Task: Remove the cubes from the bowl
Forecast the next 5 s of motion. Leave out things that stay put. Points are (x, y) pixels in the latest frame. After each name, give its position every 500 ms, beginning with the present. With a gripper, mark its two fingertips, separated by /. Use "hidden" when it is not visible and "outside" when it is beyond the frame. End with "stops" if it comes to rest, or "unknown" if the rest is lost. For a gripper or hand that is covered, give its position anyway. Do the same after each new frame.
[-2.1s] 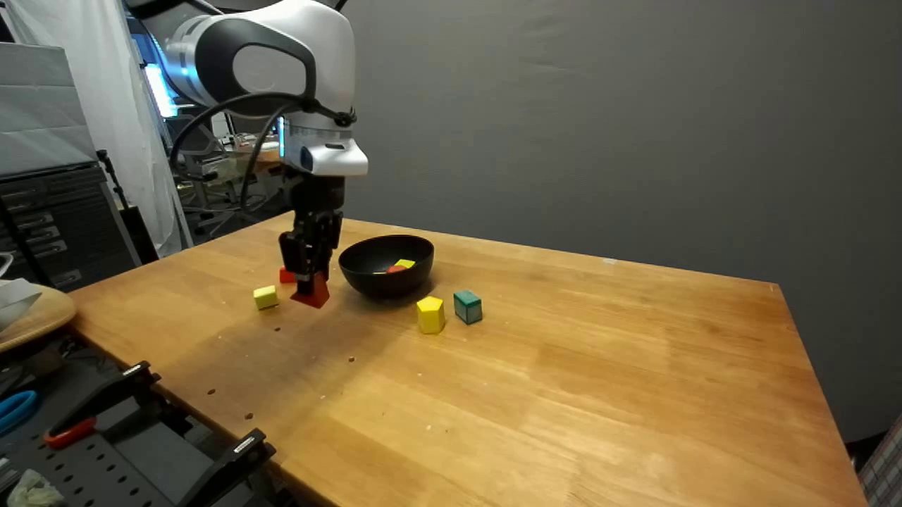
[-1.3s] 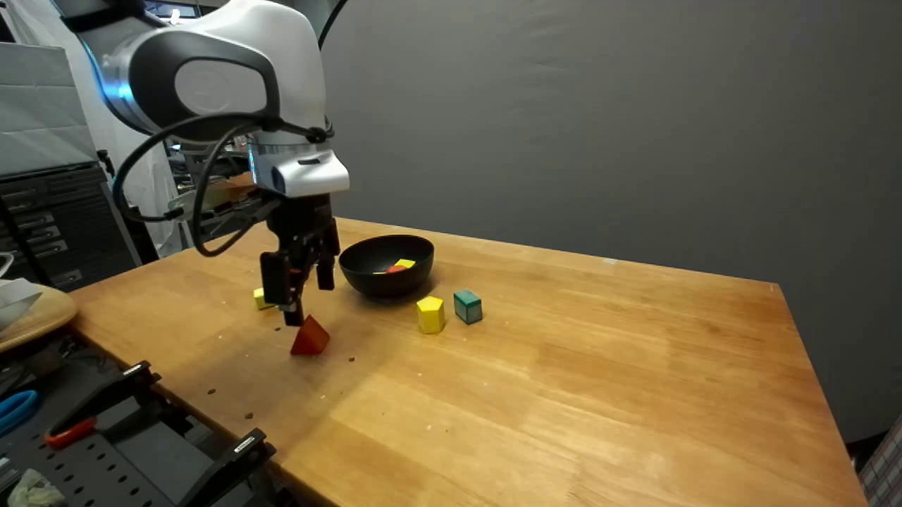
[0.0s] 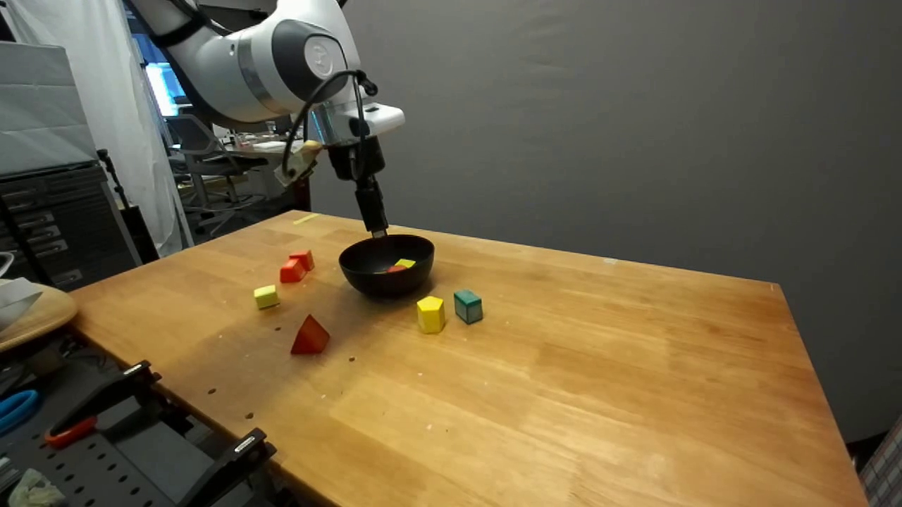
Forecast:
small red cube: (395, 270) (395, 270) (395, 270) (393, 270) (388, 269) (378, 270) (372, 269) (366, 226) (361, 202) (369, 216) hidden
gripper: (384, 250)/(381, 231) (395, 260)/(393, 244) (405, 274)/(403, 259) (410, 278)/(410, 262) (406, 282)/(407, 265) (391, 286)/(392, 274) (384, 284)/(384, 274) (388, 235)/(387, 226) (361, 200)/(355, 193) (388, 219)/(381, 214) (379, 236)/(369, 231)

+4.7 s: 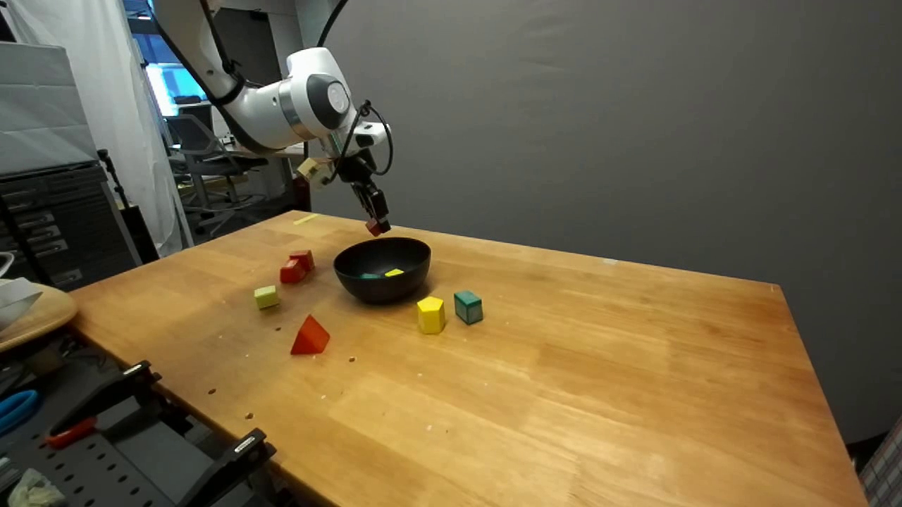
small red cube: (375, 227) hidden hidden hidden hidden hidden hidden hidden (352, 256) stops
gripper: (385, 231)/(379, 226) (378, 226)/(365, 221) (393, 230)/(387, 219) (389, 267)/(391, 257) (387, 279)/(390, 266) (400, 283)/(404, 260) (400, 288)/(403, 266) (403, 291)/(404, 273) (428, 259)/(425, 256) (423, 256)/(419, 250) (416, 269)/(406, 255)

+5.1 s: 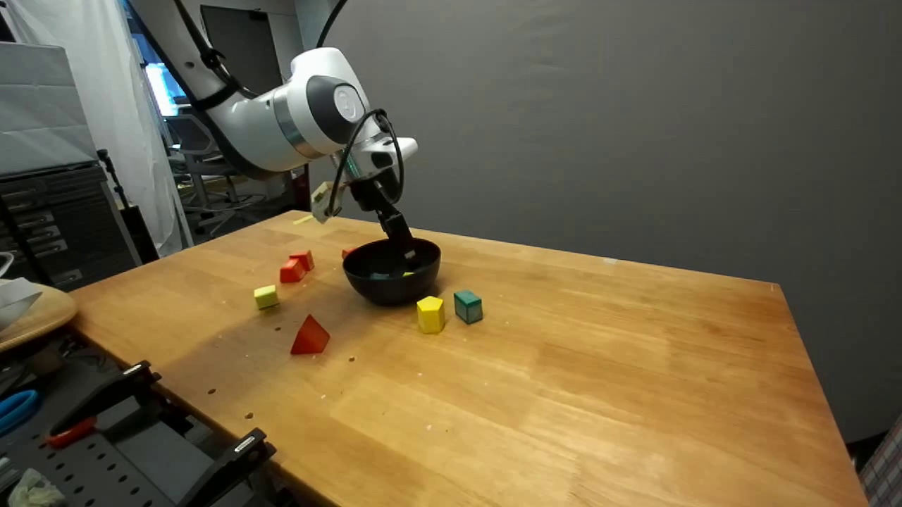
black bowl: (392, 270) (392, 270) (392, 270) (391, 269) (389, 268) (396, 263) (403, 259) (408, 256) (404, 264) (400, 271) (397, 276)
teal cube: (379, 280) (379, 280) (379, 280) (379, 280) (379, 279) (388, 279) (396, 279) (402, 279) (397, 279) stops
gripper: (415, 269)/(404, 255) (436, 242)/(410, 241) (426, 257)/(393, 261) (425, 253)/(389, 265) (400, 270)/(363, 276) (427, 273)/(389, 282) (433, 289)/(408, 291) (419, 300)/(408, 301) (401, 306)/(393, 307) (403, 288)/(396, 291) (409, 272)/(402, 274)

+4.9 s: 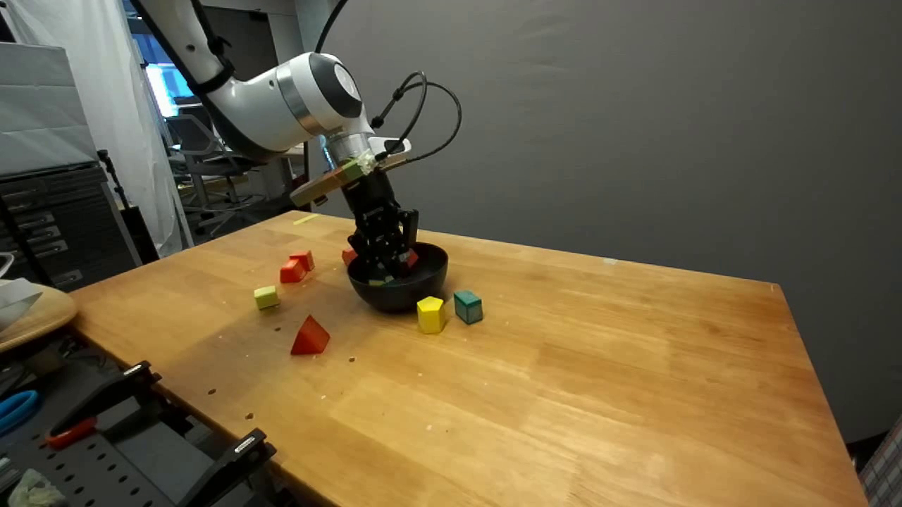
red rectangular block: (407, 259) (398, 292) (389, 335) (385, 375) stops
gripper: (407, 277)/(400, 280) (400, 283)/(394, 285) (369, 362)/(363, 361) (370, 356)/(356, 347) (394, 263)/(380, 252) (413, 241)/(391, 235) (397, 224)/(357, 225) (388, 224)/(345, 223) (413, 253)/(372, 252) (421, 273)/(382, 271) (412, 291)/(391, 290)

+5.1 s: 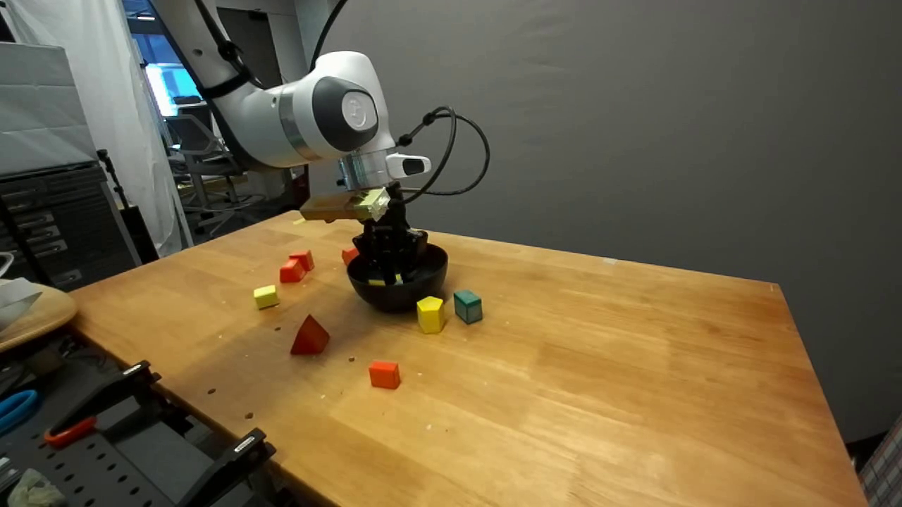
black bowl: (397, 276) (397, 276) (397, 276) (397, 276) (397, 276) (393, 278) (376, 283) stops
teal cube: (399, 284) (395, 274) (419, 197) (457, 234) (485, 259) (498, 268) stops
small yellow cube: (393, 280) hidden (393, 280) (393, 280) (393, 280) (389, 282) (375, 287) stops
gripper: (411, 292)/(393, 291) (405, 280)/(393, 278) (428, 192)/(415, 194) (466, 236)/(453, 237) (487, 250)/(475, 249) (488, 257)/(458, 253) (439, 242)/(405, 235) (408, 222)/(379, 208) (382, 258)/(366, 248) (379, 294)/(357, 279) (367, 285)/(358, 277)

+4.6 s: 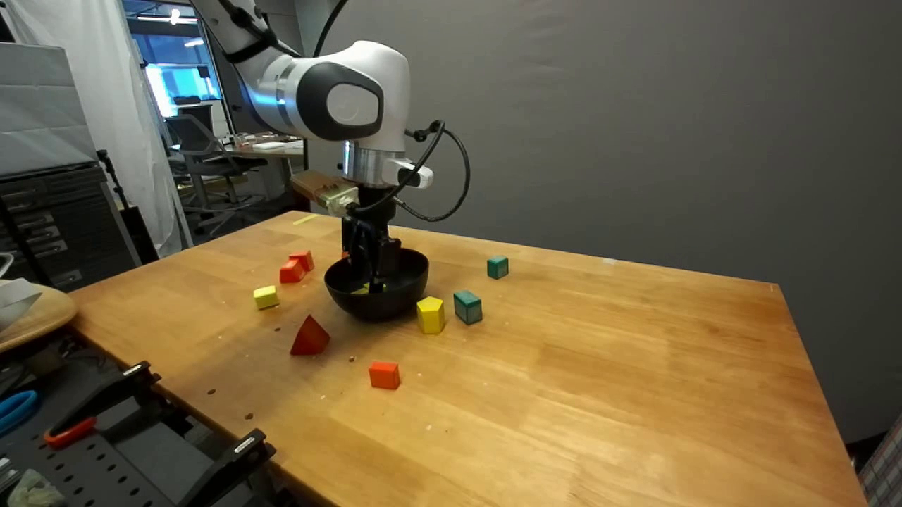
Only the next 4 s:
small yellow cube: (375, 287) (373, 287) (372, 287) (378, 282) (396, 272) (404, 226) (433, 220) (435, 237) (438, 255)
gripper: (376, 296)/(356, 281) (370, 284)/(358, 273) (381, 292)/(361, 273) (385, 303)/(374, 291) (407, 281)/(397, 272) (416, 232)/(401, 230) (443, 223)/(428, 223) (430, 245)/(409, 245) (429, 240)/(394, 242)

